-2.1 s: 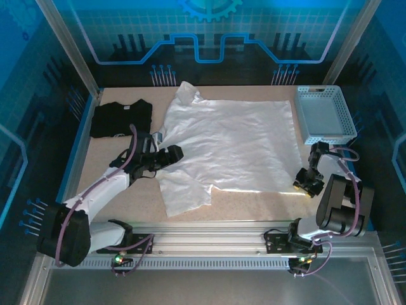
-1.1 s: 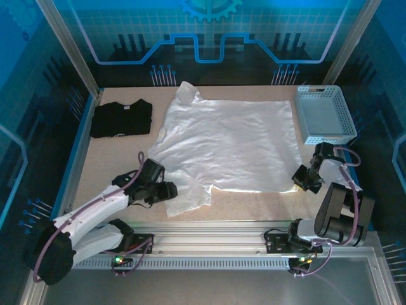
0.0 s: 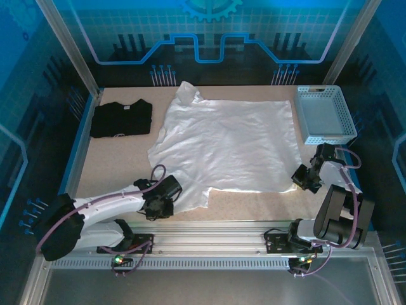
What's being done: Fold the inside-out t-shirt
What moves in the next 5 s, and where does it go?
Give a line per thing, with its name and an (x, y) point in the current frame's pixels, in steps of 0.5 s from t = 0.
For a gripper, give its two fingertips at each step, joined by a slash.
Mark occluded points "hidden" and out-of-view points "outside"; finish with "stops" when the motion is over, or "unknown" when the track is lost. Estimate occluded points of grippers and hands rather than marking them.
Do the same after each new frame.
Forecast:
white t-shirt: (222, 147) (223, 146) (224, 139) (224, 133) (224, 129) (223, 127) (223, 128) (223, 137) (222, 148) stops
robot's left gripper: (164, 215)/(165, 214) (159, 189)/(160, 189) (158, 151)/(158, 151) (161, 131)/(162, 131) (164, 116)/(164, 116) (162, 113)/(169, 109) (165, 142)/(174, 135) (159, 170)/(168, 163) (156, 165)/(166, 158) (156, 170)/(165, 162) (157, 170)/(165, 162)
robot's right gripper: (296, 183)/(296, 183) (296, 182)/(297, 182) (301, 155)/(301, 156) (297, 149)/(297, 149) (294, 139)/(294, 139) (285, 126)/(293, 129) (271, 146)/(281, 147) (275, 164)/(285, 165) (219, 157)/(228, 149) (184, 165)/(188, 154) (187, 153)/(188, 152)

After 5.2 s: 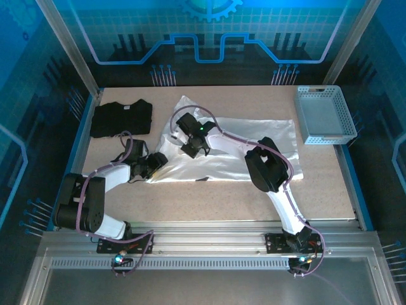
white t-shirt: (222, 148) (222, 148) (222, 148) (222, 148) (222, 148) (222, 148) (222, 148) (222, 148) (222, 148) (222, 148) (220, 157)
robot's left gripper: (157, 169)/(165, 162) (157, 169)/(165, 162) (155, 169)/(164, 162) (165, 133)/(176, 130) (175, 134)/(183, 133) (178, 134)/(179, 134) (176, 133)/(176, 133) (169, 126)/(169, 126) (161, 131)/(170, 129) (167, 159)/(177, 155) (163, 174)/(173, 170)
robot's right gripper: (190, 148)/(190, 147) (208, 129)/(212, 128) (214, 140)/(223, 136) (227, 152)/(237, 149) (230, 153)/(240, 150) (230, 154)/(240, 151) (230, 155)/(240, 151) (232, 155)/(242, 152) (260, 151)/(271, 150) (276, 160)/(288, 161) (273, 170)/(284, 170)

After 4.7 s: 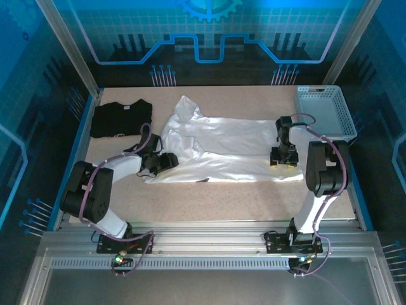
white t-shirt: (222, 149) (218, 162) (217, 165) (217, 166) (217, 166) (217, 166) (217, 166) (217, 167) (216, 167) (215, 173) (214, 176)
robot's left gripper: (166, 168)/(176, 164) (159, 183)/(169, 178) (161, 150)/(172, 144) (164, 140)/(176, 134) (163, 127)/(175, 122) (169, 114)/(180, 111) (172, 111)/(177, 110) (173, 110)/(173, 110) (161, 108)/(161, 108) (152, 130)/(152, 130) (154, 163)/(154, 163)
robot's right gripper: (276, 165)/(287, 166) (271, 178)/(282, 179) (276, 139)/(291, 142) (276, 130)/(288, 131) (281, 135)/(284, 135) (282, 135)/(282, 135) (282, 135)/(282, 135) (283, 132)/(283, 132) (288, 133)/(288, 133) (291, 147)/(291, 147) (288, 161)/(296, 163)

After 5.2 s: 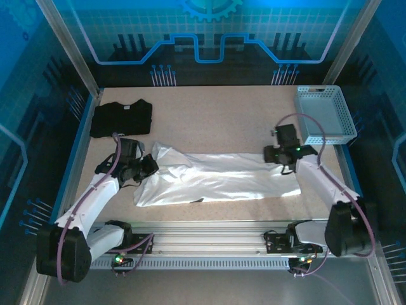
white t-shirt: (214, 177) (214, 177) (214, 177) (214, 177) (214, 177) (214, 177) (213, 177) (212, 176) (212, 176) (213, 176) (206, 173)
robot's left gripper: (156, 167)/(156, 167) (157, 166)/(157, 166) (157, 168)/(157, 168) (155, 174)/(155, 174) (149, 183)/(156, 178) (154, 168)/(163, 163) (160, 152)/(167, 147) (145, 149)/(158, 140) (138, 174)/(156, 164) (162, 173)/(173, 169) (164, 171)/(164, 171)
robot's right gripper: (269, 154)/(282, 153) (185, 184)/(195, 172) (184, 177)/(189, 172) (194, 177)/(194, 177) (197, 183)/(198, 182) (190, 185)/(196, 180) (190, 188)/(193, 185) (187, 187)/(194, 181) (191, 183)/(201, 176) (195, 185)/(205, 178) (196, 184)/(205, 177)

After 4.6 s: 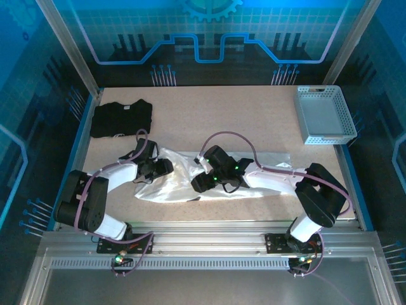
white t-shirt: (213, 176) (204, 172) (181, 164) (163, 158) (177, 158) (183, 159) stops
robot's left gripper: (162, 173)/(171, 170) (162, 171)/(163, 171) (132, 145)/(132, 145) (127, 134)/(128, 134) (195, 143)/(205, 146) (167, 152)/(184, 149) (194, 168)/(210, 164) (214, 165)/(230, 164) (168, 154)/(183, 147) (164, 162)/(179, 155) (164, 164)/(179, 158)
robot's right gripper: (195, 184)/(205, 178) (198, 183)/(208, 177) (223, 167)/(234, 163) (233, 167)/(245, 164) (237, 168)/(249, 165) (237, 171)/(249, 169) (232, 174)/(244, 171) (246, 168)/(259, 168) (210, 158)/(220, 154) (219, 163)/(220, 163) (213, 151)/(223, 150)

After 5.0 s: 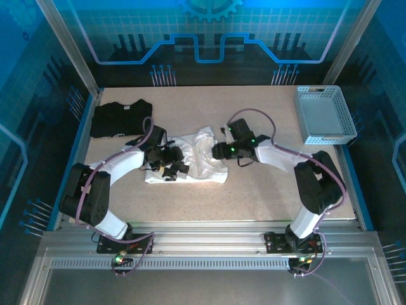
white t-shirt: (186, 159) (186, 159) (186, 158) (187, 158) (188, 158) (192, 161) (208, 169) (209, 170) (210, 172) (213, 176) (212, 176)
robot's left gripper: (164, 164)/(179, 158) (164, 164)/(180, 158) (164, 164)/(180, 158) (164, 162)/(180, 156) (157, 140)/(173, 133) (159, 165)/(173, 158) (183, 173)/(197, 169) (177, 155)/(193, 152) (186, 188)/(200, 184) (185, 147)/(200, 143) (189, 145)/(202, 142)
robot's right gripper: (215, 153)/(225, 152) (208, 141)/(213, 141) (218, 137)/(218, 137) (224, 138)/(230, 139) (193, 156)/(199, 155) (216, 155)/(221, 156) (233, 144)/(243, 144) (230, 164)/(243, 163) (238, 151)/(251, 153) (234, 150)/(246, 151) (230, 153)/(241, 153)

